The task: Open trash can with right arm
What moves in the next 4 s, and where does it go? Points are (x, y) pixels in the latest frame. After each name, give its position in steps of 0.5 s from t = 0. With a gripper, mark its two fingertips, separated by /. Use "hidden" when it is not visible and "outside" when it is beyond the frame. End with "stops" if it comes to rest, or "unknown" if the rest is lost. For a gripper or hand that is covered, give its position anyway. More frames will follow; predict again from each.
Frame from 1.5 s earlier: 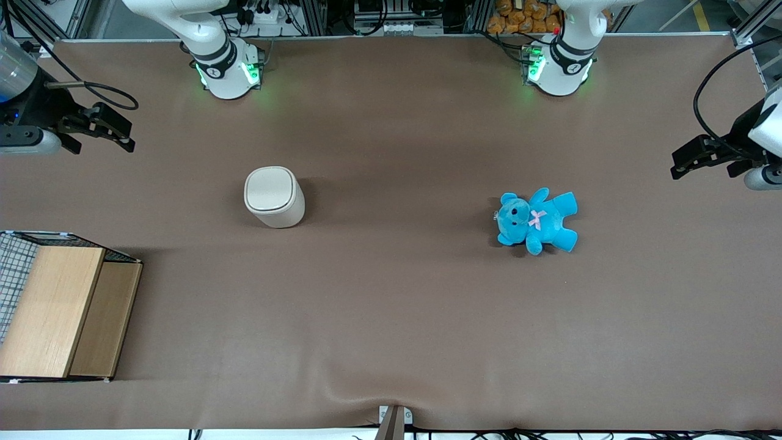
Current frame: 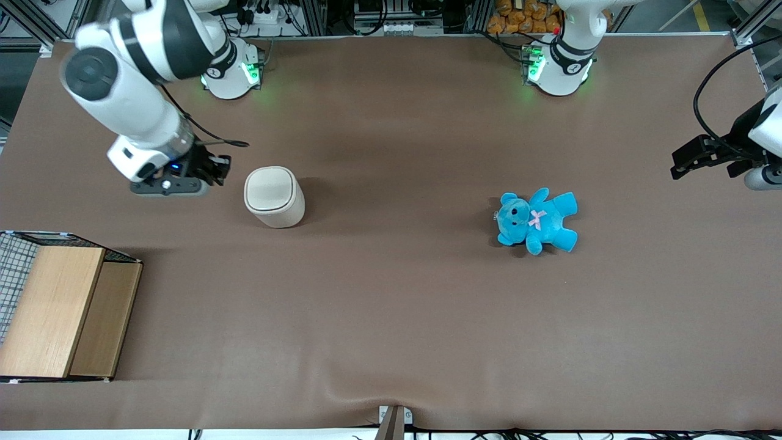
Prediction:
left gripper: (224, 182)/(227, 174) (240, 186)/(242, 179) (252, 187)/(253, 180) (261, 183)/(262, 177) (265, 183)/(266, 177) (264, 182)/(265, 176) (251, 181)/(253, 175) (221, 165)/(223, 158) (168, 150)/(171, 142)

